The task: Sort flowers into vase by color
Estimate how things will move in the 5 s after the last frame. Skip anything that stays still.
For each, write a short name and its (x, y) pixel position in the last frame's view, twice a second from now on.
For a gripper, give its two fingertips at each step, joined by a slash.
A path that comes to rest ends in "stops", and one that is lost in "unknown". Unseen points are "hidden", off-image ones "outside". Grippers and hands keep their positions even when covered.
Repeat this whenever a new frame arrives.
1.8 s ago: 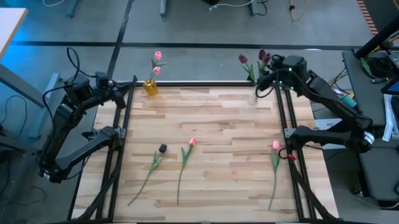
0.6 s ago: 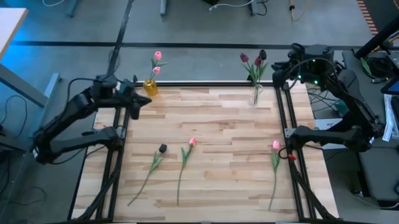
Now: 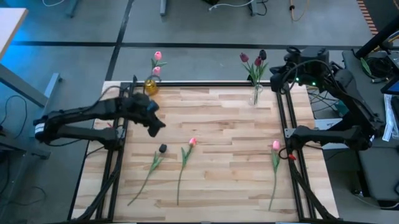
pink tulip with yellowish base: (185, 166) (185, 166) (185, 166) (185, 166) (185, 165) (183, 164) (182, 163) (175, 149) (159, 116) (145, 83) (139, 59)
robot's left gripper: (165, 126)/(165, 126) (168, 144)/(168, 144) (177, 149)/(177, 149) (179, 153)/(184, 156) (183, 154)/(189, 157) (187, 152)/(192, 155) (187, 150)/(190, 152) (185, 139)/(185, 139) (171, 107)/(171, 107) (143, 71)/(143, 71) (137, 46)/(137, 46)
robot's right gripper: (270, 70)/(270, 70) (265, 67)/(265, 67) (266, 69)/(266, 68) (265, 70)/(265, 69) (263, 72)/(263, 71) (263, 71)/(263, 71) (262, 71)/(262, 71) (262, 71)/(262, 71) (260, 62)/(260, 61) (257, 56)/(258, 56) (256, 57)/(256, 57)

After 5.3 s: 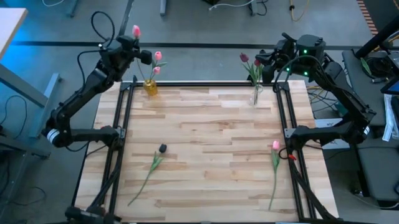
pink tulip with yellowish base: (139, 54) (142, 55) (143, 59) (144, 65) (143, 67) (140, 66) stops
robot's left gripper: (138, 40)/(138, 40) (142, 39)/(142, 39) (144, 46)/(144, 46) (143, 50)/(143, 50) (139, 56)/(142, 57) (133, 62)/(140, 64) (134, 73)/(140, 75) (154, 106)/(156, 108) (161, 150)/(161, 150) (155, 157)/(157, 159) (158, 157)/(162, 159)
robot's right gripper: (256, 57)/(256, 57) (256, 57)/(256, 57) (256, 57)/(256, 57) (256, 57)/(256, 57) (256, 57)/(256, 57) (256, 57)/(256, 57) (256, 57)/(256, 57) (254, 60)/(254, 60) (252, 62)/(252, 62) stops

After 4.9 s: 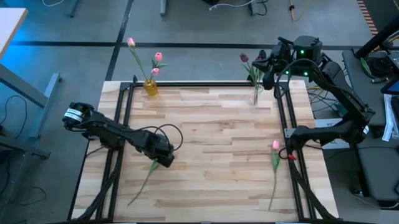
black tulip: (150, 171) (150, 171) (164, 157) (175, 137) (187, 118) (192, 106) (193, 103) (193, 103) (203, 94) (219, 78) (260, 66)
robot's left gripper: (156, 157)/(161, 159) (156, 157)/(158, 158) (172, 143)/(172, 143) (188, 113)/(188, 113) (192, 103)/(192, 103) (192, 99)/(192, 99) (192, 95)/(192, 95) (192, 95)/(192, 95) (191, 95)/(191, 95) (181, 88)/(182, 92) (180, 88)/(180, 92)
robot's right gripper: (252, 64)/(252, 64) (252, 64)/(252, 64) (250, 71)/(250, 70) (236, 82)/(236, 82) (216, 96)/(216, 95) (202, 109)/(202, 104) (195, 106)/(195, 101) (192, 107)/(192, 102) (193, 105)/(193, 105) (216, 81)/(216, 81) (258, 64)/(258, 63)

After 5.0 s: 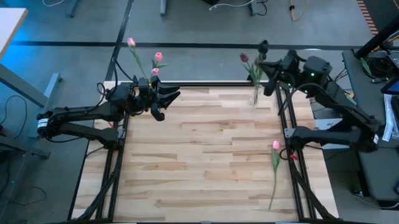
black tulip: (260, 66) (262, 70) (260, 75) (259, 79) (257, 82) (254, 84) stops
robot's right gripper: (258, 64)/(258, 63) (263, 64)/(263, 64) (260, 68)/(260, 68) (260, 74)/(261, 73) (262, 80)/(267, 77) (271, 86)/(276, 84) (275, 118)/(275, 118) (258, 136)/(258, 136) (268, 156)/(271, 155) (273, 164)/(278, 163) (273, 166)/(279, 167)

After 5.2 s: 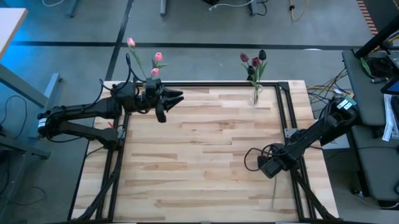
pink tulip: (275, 169) (260, 164) (238, 143) (220, 115) (208, 94) (203, 93) (203, 92) (203, 91) (185, 77) (150, 61) (135, 53)
robot's left gripper: (183, 93)/(184, 97) (181, 90)/(182, 94) (183, 96)/(183, 99) (183, 98)/(182, 102) (195, 102)/(194, 105) (208, 99)/(208, 104) (206, 98)/(206, 103) (204, 98)/(204, 99) (194, 86)/(194, 86) (147, 64)/(147, 64) (137, 56)/(137, 56)
robot's right gripper: (272, 167)/(278, 167) (264, 165)/(264, 165) (240, 139)/(240, 139) (213, 110)/(213, 110) (209, 94)/(209, 94) (204, 93)/(204, 93) (204, 92)/(204, 91) (204, 92)/(204, 91) (211, 91)/(213, 84) (215, 88)/(215, 87) (214, 88)/(214, 88)

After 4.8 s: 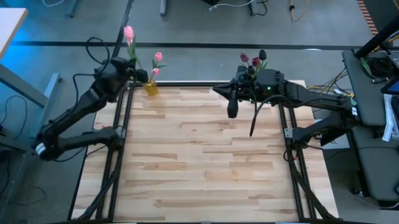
pink tulip: (133, 55) (138, 51) (145, 55) (148, 61) (152, 63) stops
robot's left gripper: (136, 59)/(136, 59) (141, 53)/(141, 53) (146, 56)/(146, 56) (144, 60)/(147, 61) (141, 64)/(147, 66) (149, 71)/(150, 72) (171, 95)/(171, 95) (173, 108)/(173, 108) (166, 119)/(166, 119) (160, 121)/(160, 121) (158, 121)/(158, 121)
robot's right gripper: (214, 88)/(214, 88) (214, 87)/(215, 87) (215, 85)/(215, 85) (216, 84)/(216, 84) (216, 84)/(216, 84) (215, 92)/(215, 92) (226, 100)/(226, 100) (237, 113)/(237, 113) (248, 117)/(248, 117) (253, 118)/(253, 118) (252, 119)/(252, 119)

